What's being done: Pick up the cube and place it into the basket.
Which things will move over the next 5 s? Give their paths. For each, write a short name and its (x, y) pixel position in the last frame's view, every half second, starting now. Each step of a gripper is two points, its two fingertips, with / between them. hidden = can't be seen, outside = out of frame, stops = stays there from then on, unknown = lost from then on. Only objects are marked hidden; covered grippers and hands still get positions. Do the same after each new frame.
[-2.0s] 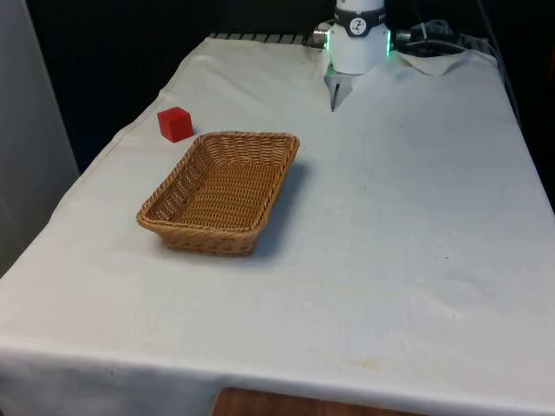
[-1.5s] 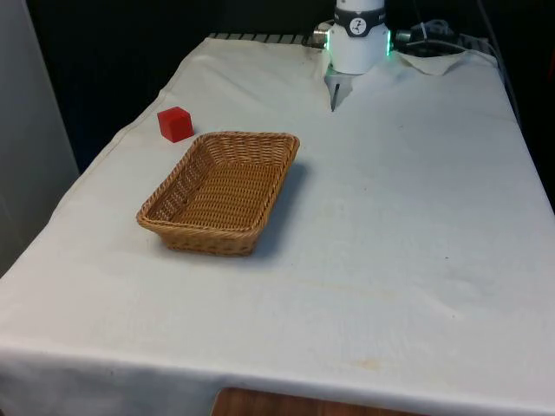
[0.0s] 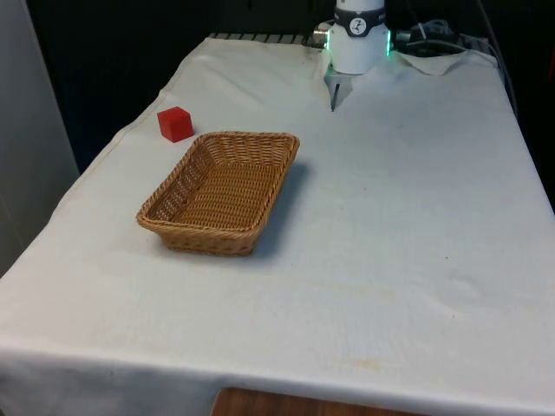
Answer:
black two-finger gripper: (250, 9)/(310, 11) (225, 14)/(284, 20) (202, 17)/(259, 27) (179, 21)/(233, 33) (171, 24)/(223, 39) (173, 44)/(220, 57) (172, 57)/(216, 73) (173, 70)/(215, 87) (171, 81)/(212, 100) (165, 84)/(205, 102) (162, 87)/(201, 105)

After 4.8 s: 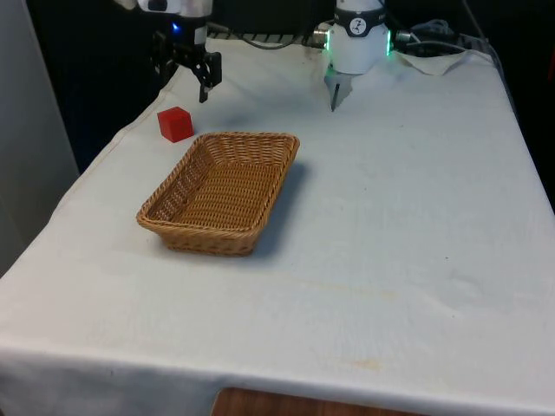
red cube: (175, 124) (175, 124) (175, 124) (175, 124) (175, 124) (171, 121) (164, 115) (157, 113) (157, 119) (156, 125) (163, 134)
black two-finger gripper: (163, 84)/(202, 101) (160, 91)/(199, 109) (160, 100)/(196, 118) (163, 109)/(197, 127) (166, 117)/(193, 133) (164, 116)/(186, 132) (156, 110)/(179, 125) (150, 107)/(173, 124) (148, 114)/(173, 131) (147, 120)/(173, 137) (154, 129)/(180, 146)

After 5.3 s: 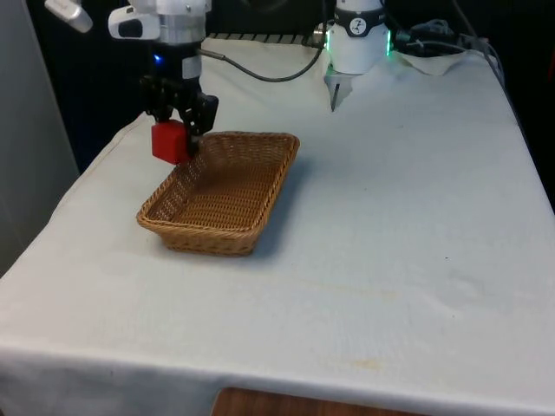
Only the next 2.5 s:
red cube: (173, 141) (199, 154) (216, 175) (218, 181) (220, 186) (220, 186)
black two-finger gripper: (164, 136)/(192, 153) (190, 148)/(219, 166) (206, 169)/(235, 185) (207, 172)/(239, 188) (199, 165)/(245, 181) (195, 148)/(242, 165)

